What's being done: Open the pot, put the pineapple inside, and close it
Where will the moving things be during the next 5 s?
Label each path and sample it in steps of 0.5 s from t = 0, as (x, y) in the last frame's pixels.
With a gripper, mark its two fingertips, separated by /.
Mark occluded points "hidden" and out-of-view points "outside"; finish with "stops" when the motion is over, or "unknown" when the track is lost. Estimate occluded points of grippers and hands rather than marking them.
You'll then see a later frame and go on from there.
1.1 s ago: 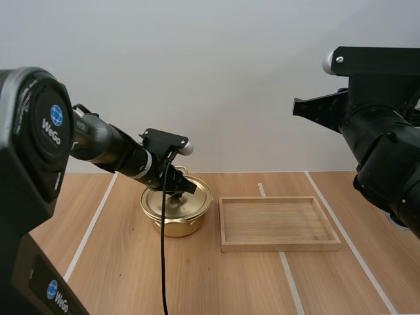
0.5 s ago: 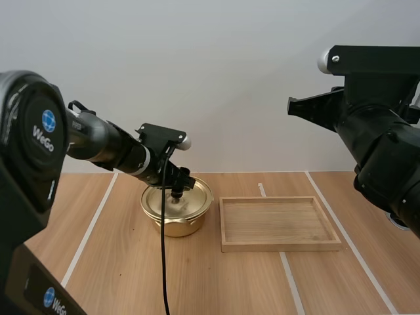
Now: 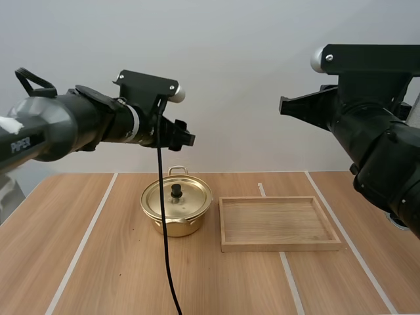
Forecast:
robot's left gripper: (159, 128)/(188, 136) (153, 78)/(154, 78) (115, 56)/(115, 56) (103, 86)/(103, 86) (117, 130)/(117, 130) (124, 164)/(124, 164) (125, 199)/(125, 199) (122, 213)/(122, 213) (123, 225)/(123, 225) stops
robot's right gripper: (323, 94)/(323, 94) (322, 91)/(322, 91) (334, 77)/(334, 77) (311, 145)/(311, 145) (308, 171)/(308, 171) stops

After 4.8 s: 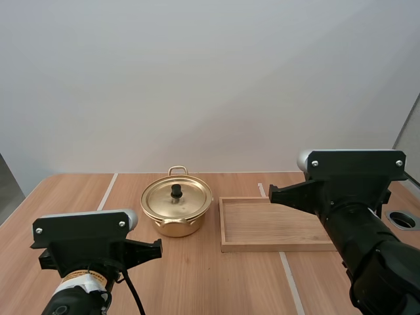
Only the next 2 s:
robot's right gripper: (309, 171)/(309, 171) (306, 170)/(306, 170) (286, 191)/(286, 191) (299, 216)/(299, 216) (298, 234)/(298, 234)

